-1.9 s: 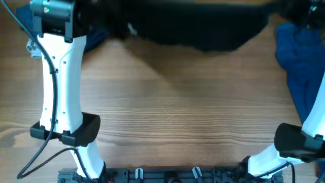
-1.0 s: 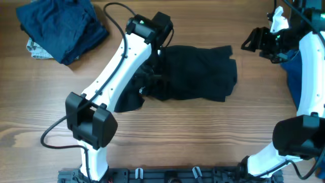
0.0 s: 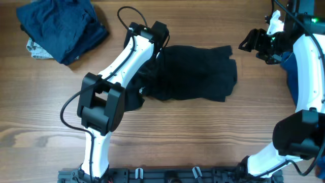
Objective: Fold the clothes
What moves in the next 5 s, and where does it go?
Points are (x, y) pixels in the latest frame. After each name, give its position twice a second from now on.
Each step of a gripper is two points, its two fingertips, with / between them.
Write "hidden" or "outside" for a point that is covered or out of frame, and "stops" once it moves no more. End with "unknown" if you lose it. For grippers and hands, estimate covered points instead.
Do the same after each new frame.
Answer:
black t-shirt: (170, 73) (170, 73) (169, 78) (168, 83) (168, 83) (169, 82) (187, 81) (193, 81) stops
robot's left gripper: (139, 74)/(147, 77) (147, 95)/(147, 95) (175, 125)/(175, 125) (170, 152)/(170, 152) (169, 151)/(169, 151) (169, 151)/(169, 151) (164, 142)/(165, 143) (159, 95)/(184, 101) (156, 77)/(167, 77) (165, 71)/(165, 71) (167, 71)/(168, 71)
robot's right gripper: (240, 47)/(256, 55) (240, 47)/(256, 54) (241, 46)/(255, 53) (220, 55)/(226, 57) (216, 63)/(217, 63) (215, 55)/(215, 55) (243, 45)/(244, 46) (254, 35)/(271, 46) (252, 60)/(267, 68) (246, 86)/(246, 86) (249, 87)/(249, 87)

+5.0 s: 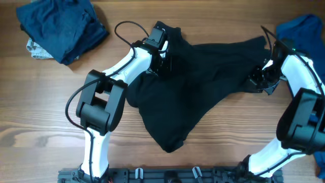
black t-shirt: (193, 81) (193, 81) (193, 81) (182, 79) (167, 76) (164, 75) stops
robot's left gripper: (167, 71)/(168, 71) (168, 71)/(168, 71) (169, 67)/(169, 67) (151, 58)/(151, 58) (131, 55)/(132, 54) (119, 60)/(141, 55) (150, 113)/(169, 116) (149, 126)/(168, 134) (148, 130)/(164, 138) (157, 130)/(157, 130) (150, 133)/(151, 133)
robot's right gripper: (249, 87)/(249, 87) (246, 88)/(247, 88) (248, 90)/(249, 90) (252, 101)/(252, 102) (253, 106)/(253, 107) (249, 77)/(263, 86) (245, 67)/(259, 76) (242, 74)/(257, 84) (242, 74)/(257, 84) (241, 76)/(255, 86) (238, 79)/(248, 88)

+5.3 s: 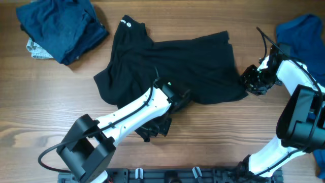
black t-shirt: (162, 76) (162, 76) (162, 76) (164, 76) (168, 81) (168, 83) (168, 84) (168, 85) (168, 85) (170, 86) (171, 85)
robot's left gripper: (148, 134)/(149, 134) (148, 134)/(149, 134) (148, 134)/(149, 134) (150, 132)/(150, 132) (146, 135)/(146, 135) (145, 135)/(146, 136) (145, 135)/(146, 135) (145, 135)/(146, 135) (147, 134)/(147, 134) (152, 138)/(153, 138) (154, 111)/(154, 111)
robot's right gripper: (238, 81)/(246, 88) (240, 85)/(248, 93) (244, 88)/(244, 88) (248, 81)/(248, 81) (259, 85)/(259, 85) (247, 91)/(261, 104) (231, 109)/(240, 120) (231, 102)/(239, 114) (238, 111)/(239, 111) (246, 117)/(246, 117) (250, 99)/(250, 99)

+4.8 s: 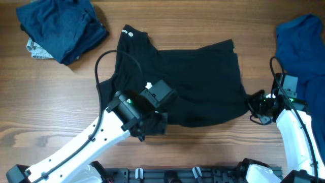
robot's left gripper: (155, 123)/(155, 123) (160, 118)/(160, 118) (155, 140)/(155, 140) (158, 135)/(159, 135) (153, 115)/(153, 115) (153, 118)/(153, 118) (154, 119)/(154, 119) (154, 119)/(155, 119) (155, 118)/(155, 118) (155, 119)/(155, 119) (157, 121)/(157, 121)
robot's right gripper: (250, 105)/(250, 105) (253, 95)/(253, 95) (259, 91)/(259, 92) (258, 83)/(258, 83) (258, 74)/(259, 76) (250, 95)/(253, 99) (240, 97)/(247, 109) (243, 98)/(250, 108) (235, 95)/(244, 104) (240, 98)/(241, 99) (245, 107)/(245, 108)

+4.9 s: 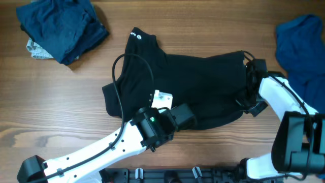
black t-shirt: (174, 89) (174, 84) (174, 81) (173, 81) (172, 81) (172, 81) (172, 81) (172, 81) (173, 82) (178, 82) (190, 84)
robot's left gripper: (156, 122)/(156, 122) (149, 101)/(149, 101) (143, 97)/(143, 97) (144, 95)/(144, 95) (134, 93)/(135, 93) (125, 87)/(137, 84) (132, 91)/(150, 88) (144, 98)/(155, 96) (144, 97)/(155, 96) (140, 95)/(152, 94) (139, 94)/(148, 94)
robot's right gripper: (244, 110)/(244, 110) (246, 101)/(247, 102) (246, 96)/(248, 97) (243, 87)/(247, 90) (234, 83)/(246, 94) (221, 75)/(236, 88) (219, 73)/(233, 85) (236, 81)/(237, 83) (238, 92)/(238, 92) (249, 103)/(249, 103) (259, 103)/(261, 104)

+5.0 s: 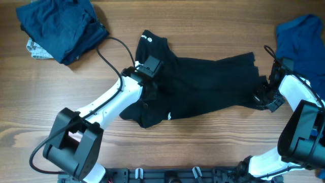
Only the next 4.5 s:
black t-shirt: (190, 84) (191, 85) (186, 82) (179, 78) (175, 77) (175, 77) (175, 77) (175, 77) (172, 76) (170, 77)
robot's left gripper: (139, 94)/(148, 94) (150, 105)/(160, 106) (135, 99)/(144, 99) (120, 85)/(132, 86) (122, 74)/(139, 74) (154, 89)/(156, 89) (156, 93)/(157, 93) (149, 94)/(151, 94) (126, 91)/(127, 91) (114, 77)/(126, 75)
robot's right gripper: (259, 103)/(261, 104) (258, 102)/(260, 104) (256, 101)/(258, 103) (257, 100)/(258, 101) (238, 81)/(254, 91) (226, 94)/(226, 94) (226, 96)/(226, 97) (225, 92)/(225, 93) (235, 91)/(235, 91) (228, 87)/(231, 88)

